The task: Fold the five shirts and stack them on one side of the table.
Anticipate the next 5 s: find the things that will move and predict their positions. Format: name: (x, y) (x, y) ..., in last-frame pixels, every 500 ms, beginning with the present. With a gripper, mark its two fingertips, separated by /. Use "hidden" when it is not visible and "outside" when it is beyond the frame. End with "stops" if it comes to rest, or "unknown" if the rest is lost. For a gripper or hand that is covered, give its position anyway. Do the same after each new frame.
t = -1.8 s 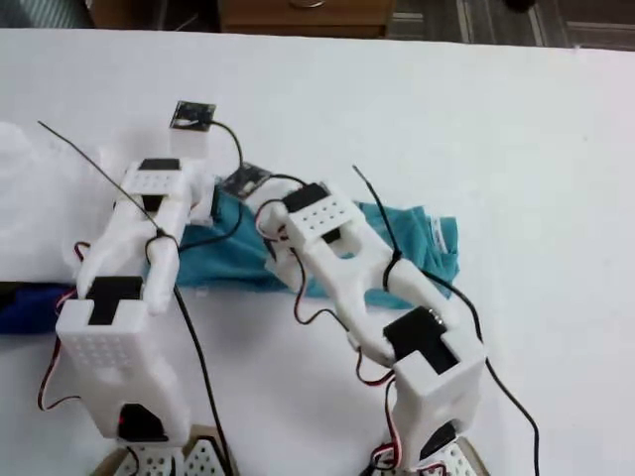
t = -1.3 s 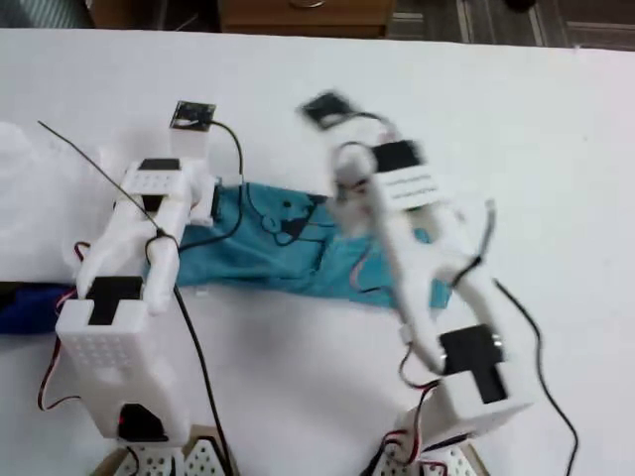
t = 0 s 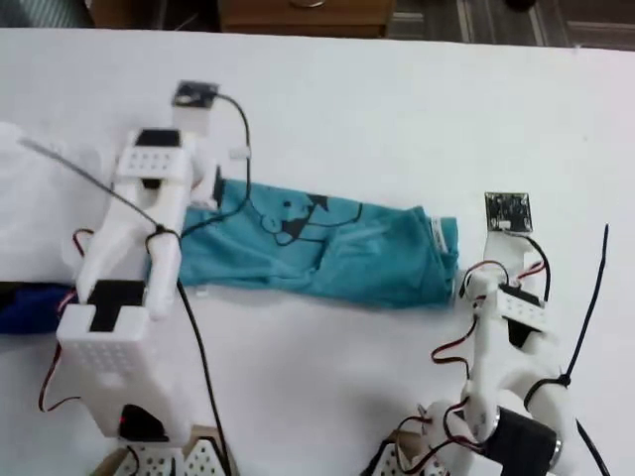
teal printed shirt: (303, 244) (303, 244) (303, 244) (294, 244) (280, 244) (284, 244) (315, 245) (324, 244) stops
left gripper: (182, 220)/(213, 211) (149, 234)/(193, 230) (159, 237)/(196, 234) (171, 232)/(198, 231) (184, 223)/(200, 224) (228, 220)/(237, 223) (319, 228)/(327, 232) (348, 227)/(362, 236) (320, 208)/(343, 219) (210, 189)/(235, 191) (134, 239)/(155, 236)

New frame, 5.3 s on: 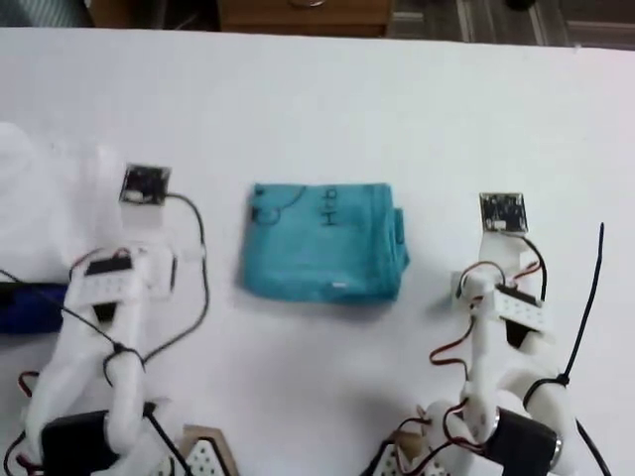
teal printed shirt: (324, 243) (324, 243) (324, 243) (325, 244) (325, 245) (325, 245) (340, 238) (415, 203) (485, 171) (518, 164) (530, 162)
right gripper: (457, 298)/(472, 302) (455, 288)/(472, 292) (380, 261)/(403, 253) (394, 258)/(419, 252) (405, 253)/(437, 250) (364, 248)/(399, 240) (385, 248)/(409, 242) (463, 203)/(478, 203) (531, 175)/(541, 178) (559, 185)/(569, 188) (561, 182)/(580, 189)

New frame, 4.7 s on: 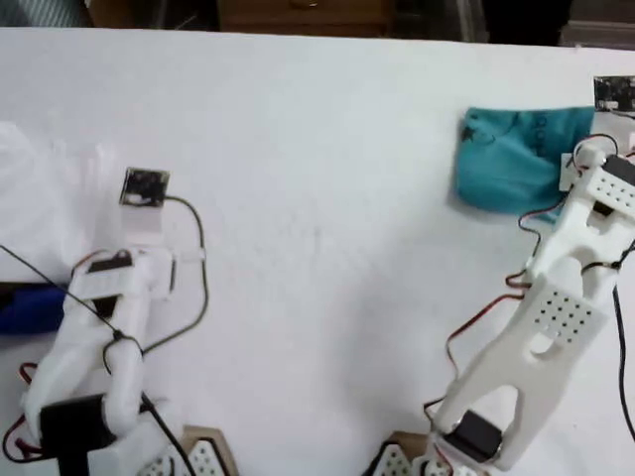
white printed shirt: (42, 206) (42, 206) (42, 206) (42, 206) (42, 206) (42, 206) (42, 206) (42, 206) (42, 206) (42, 206) (91, 205)
left gripper: (150, 292)/(166, 292) (150, 292)/(166, 292) (150, 292)/(166, 292) (150, 292)/(166, 292) (150, 292)/(166, 292) (146, 290)/(163, 289) (120, 275)/(139, 271) (0, 242)/(8, 234) outside outside outside
right gripper: (570, 188)/(580, 192) (555, 178)/(579, 186) (570, 165)/(594, 175) (586, 150)/(608, 160) (531, 196)/(552, 202) (417, 297)/(437, 295) (405, 308)/(421, 304) stops

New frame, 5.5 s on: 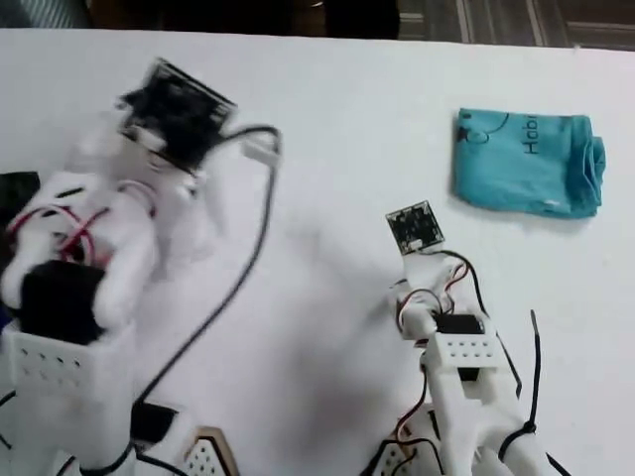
white printed shirt: (141, 203) (253, 240) (278, 247) (280, 246) (280, 246) (280, 246) (289, 244) (301, 239) (320, 243) (328, 257) (316, 267)
left gripper: (171, 151)/(185, 157) (237, 147)/(271, 150) (161, 196)/(192, 196) (65, 255)/(87, 252) (25, 299)/(48, 293) outside outside outside (152, 246)/(182, 253) (210, 248)/(237, 259) (198, 259)/(211, 263)
right gripper: (402, 310)/(417, 306) (402, 310)/(417, 306) (397, 311)/(414, 305) (374, 311)/(393, 301) (280, 307)/(302, 287) (189, 315)/(206, 289) (261, 267)/(272, 256) (368, 236)/(378, 233) (443, 274)/(454, 275) (465, 316)/(481, 322) (462, 331)/(484, 340)

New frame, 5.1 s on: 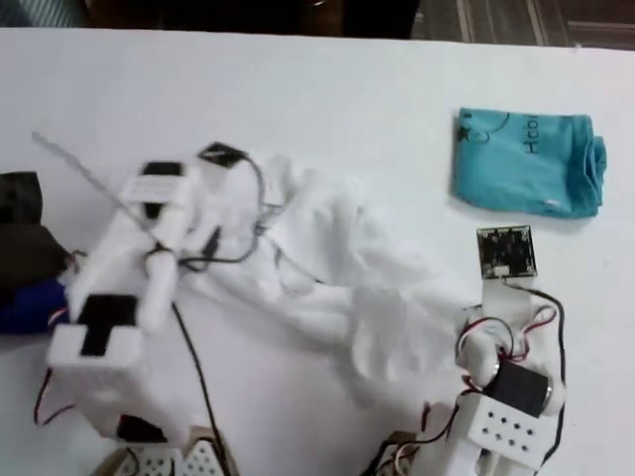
white printed shirt: (314, 269) (247, 276) (248, 277) (250, 275) (271, 261) (306, 241) (306, 242) (306, 242) (305, 242) (302, 241) (298, 244)
left gripper: (195, 261)/(205, 264) (88, 287)/(99, 286) (77, 293)/(113, 289) (76, 291)/(111, 287) (84, 286)/(118, 284) (99, 277)/(134, 277) (175, 255)/(208, 262) (183, 253)/(217, 257) (188, 257)/(217, 265) (186, 257)/(200, 261) (161, 300)/(190, 309)
right gripper: (461, 334)/(485, 344) (408, 301)/(436, 295) (306, 275)/(335, 258) (244, 255)/(264, 240) (297, 218)/(311, 210) (394, 160)/(407, 159) (417, 167)/(438, 166) (454, 251)/(473, 254) (449, 297)/(469, 301) stops

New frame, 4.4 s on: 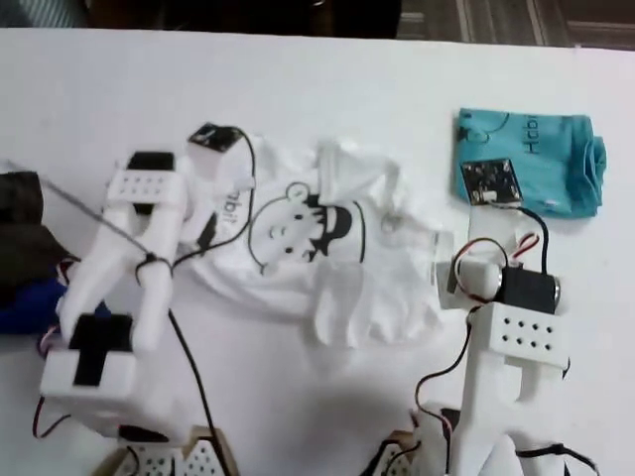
white printed shirt: (303, 241) (298, 243) (295, 244) (295, 244) (295, 244) (291, 243) (288, 233) (286, 217) stops
left gripper: (192, 248)/(201, 251) (166, 291)/(192, 299) (148, 261)/(182, 264) (162, 289)/(192, 296) (163, 296)/(173, 297) (144, 299)/(154, 302) (140, 288)/(150, 290) (140, 269)/(151, 270) (119, 253)/(140, 252) (98, 242)/(129, 239) (96, 248)/(127, 246)
right gripper: (444, 299)/(465, 302) (444, 297)/(465, 300) (444, 297)/(465, 299) (409, 284)/(432, 281) (387, 274)/(411, 269) (361, 216)/(387, 208) (365, 174)/(386, 169) (383, 129)/(396, 127) (389, 129)/(408, 126) (388, 152)/(414, 146) (368, 218)/(393, 208)

